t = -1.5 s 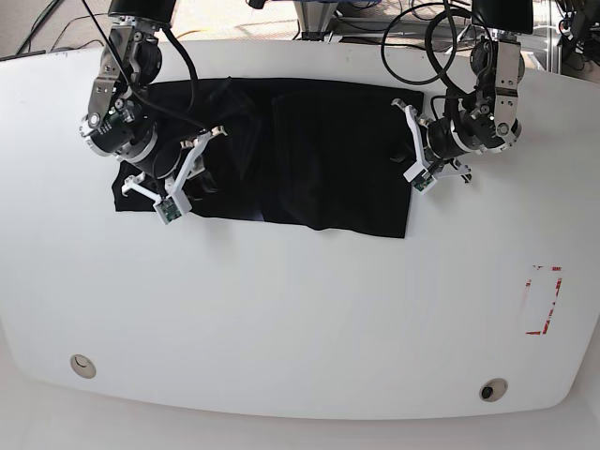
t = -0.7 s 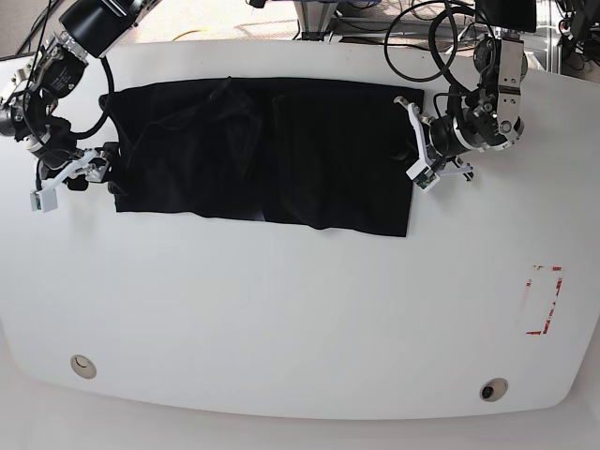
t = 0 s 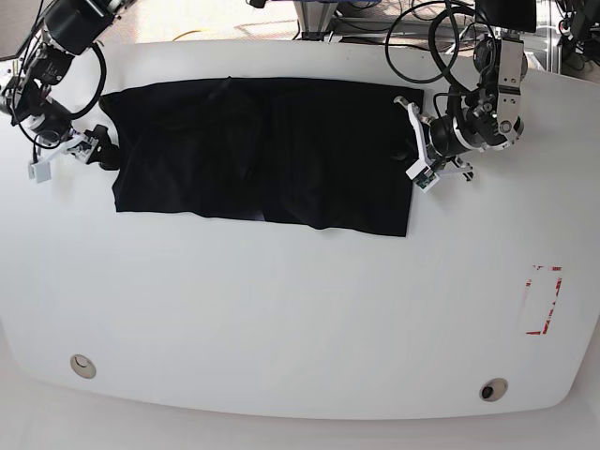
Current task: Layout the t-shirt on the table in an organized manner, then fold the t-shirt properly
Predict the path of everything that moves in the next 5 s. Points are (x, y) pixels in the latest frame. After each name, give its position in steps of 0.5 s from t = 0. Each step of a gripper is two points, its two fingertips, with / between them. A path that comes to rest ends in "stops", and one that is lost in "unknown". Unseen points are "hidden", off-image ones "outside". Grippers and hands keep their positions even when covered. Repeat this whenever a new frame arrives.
black t-shirt with sun print: (273, 153) (273, 153) (274, 153) (275, 154) (277, 155) (295, 166) (329, 166) (343, 165) (349, 164) (355, 163) (358, 161)
robot's right gripper: (114, 171)/(87, 158) (132, 169)/(105, 159) (169, 173)/(140, 167) (163, 157)/(160, 156) (169, 171)/(167, 171) (218, 191)/(216, 192) (293, 197)/(290, 198) (349, 185)/(347, 187) (368, 187)/(366, 188) (409, 184)/(385, 200) (434, 188)/(407, 212)

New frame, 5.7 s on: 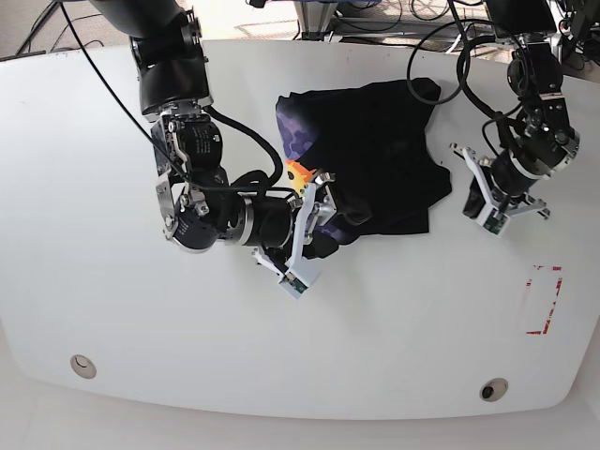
black t-shirt with sun print: (360, 159) (360, 159) (360, 159) (360, 160) (359, 160) (359, 160) (359, 160) (359, 160) (359, 160) (359, 162) (356, 171)
robot's left gripper: (477, 223)/(475, 222) (513, 246)/(511, 245) (447, 174)/(445, 173) (491, 140)/(489, 139) (504, 138)/(502, 138) (503, 138)/(501, 137) (491, 138)/(489, 137) (491, 138)/(489, 138) (442, 146)/(440, 145) (399, 160)/(398, 159) (379, 144)/(378, 142)
robot's right gripper: (367, 216)/(339, 243) (321, 206)/(298, 230) (337, 219)/(309, 253) (382, 224)/(356, 256) (378, 217)/(359, 238) (369, 233)/(367, 236) (374, 231)/(351, 258) (365, 231)/(340, 257) (353, 235)/(336, 257) (335, 223)/(332, 228) (316, 213)/(312, 217)

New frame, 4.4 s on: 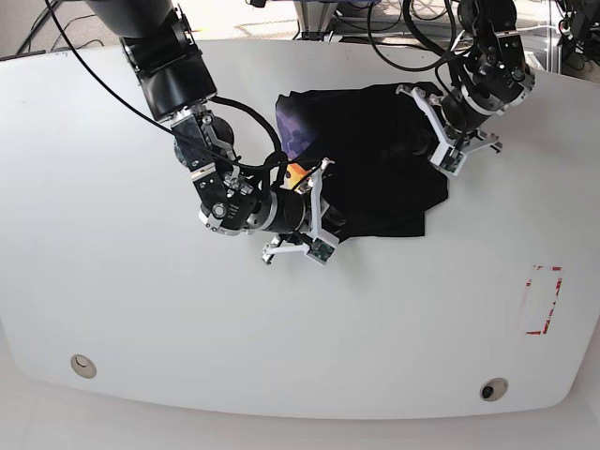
black t-shirt with sun print: (359, 160) (357, 169) (354, 178) (352, 182) (350, 183) (350, 183) (350, 183) (350, 183) (349, 187) (347, 191) (334, 193)
robot's left gripper: (409, 159)/(407, 158) (376, 137)/(375, 135) (397, 187)/(395, 186) (387, 231)/(386, 230) (408, 206)/(407, 205) (449, 167)/(447, 167) (456, 161)/(454, 160) stops
robot's right gripper: (340, 225)/(336, 230) (320, 216)/(316, 220) (293, 189)/(289, 193) (283, 161)/(279, 165) (303, 215)/(274, 242) (306, 247)/(276, 266) (320, 242)/(295, 259) (328, 232)/(304, 249) (318, 231)/(314, 234) (316, 244)/(313, 246) (293, 238)/(290, 240)

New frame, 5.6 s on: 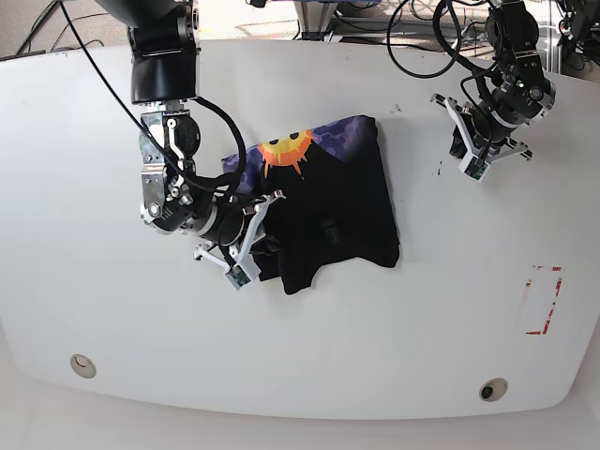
black t-shirt with sun print: (315, 201) (314, 201) (314, 201) (314, 201) (314, 201) (313, 201) (310, 202) (300, 206) (291, 209) stops
robot's left gripper: (455, 160)/(453, 159) (455, 160)/(453, 159) (454, 160)/(453, 159) (438, 181)/(436, 180) (384, 192)/(383, 191) (381, 183)/(379, 182) (369, 187)/(368, 186) (358, 192)/(357, 191) (358, 191)/(356, 190) (358, 191)/(356, 190) (363, 189)/(362, 188)
robot's right gripper: (279, 246)/(275, 248) (276, 241)/(272, 243) (245, 244)/(239, 246) (260, 253)/(228, 267) (277, 259)/(244, 276) (277, 258)/(245, 275) (277, 259)/(245, 277) (293, 271)/(261, 286) (267, 273)/(238, 282) (261, 267)/(236, 274) (278, 257)/(267, 261)

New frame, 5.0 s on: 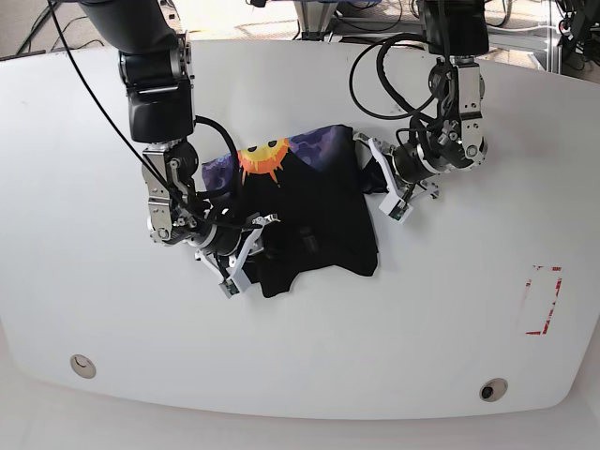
robot's left gripper: (363, 189)/(362, 188) (365, 189)/(364, 188) (366, 189)/(364, 188) (366, 189)/(364, 188) (366, 189)/(364, 188) (366, 189)/(364, 188) (366, 189)/(365, 188) (366, 189)/(365, 188) (379, 187)/(378, 186) (330, 224)/(328, 222) (303, 185)/(302, 184)
robot's right gripper: (278, 257)/(267, 261) (264, 263)/(262, 264) (243, 282)/(241, 283) (245, 267)/(236, 270) (258, 260)/(243, 265) (257, 258)/(255, 259) (280, 248)/(278, 249) (281, 260)/(248, 277) (285, 279)/(247, 310) (276, 243)/(260, 256) (261, 226)/(254, 230)

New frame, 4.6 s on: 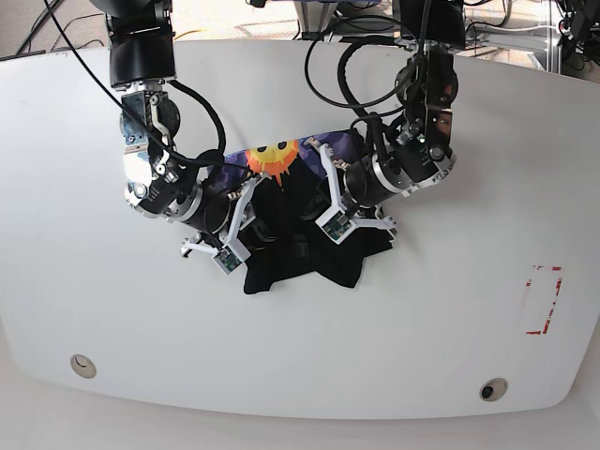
black t-shirt with sun print: (301, 209) (303, 203) (332, 197) (353, 195) (359, 195) (402, 190) (472, 181) (513, 172) (530, 168) (531, 168) (563, 169)
robot's left gripper: (311, 223)/(309, 222) (307, 184)/(306, 183) (334, 178)/(333, 177) (343, 224)/(342, 223) (295, 233)/(293, 232) (332, 216)/(330, 215) (437, 207)/(436, 206) (490, 215)/(488, 214) (464, 199)/(463, 198) (478, 166)/(477, 165) (539, 154)/(538, 153)
robot's right gripper: (272, 242)/(262, 250) (261, 221)/(255, 225) (265, 217)/(258, 221) (244, 251)/(236, 257) (224, 234)/(216, 239) stops

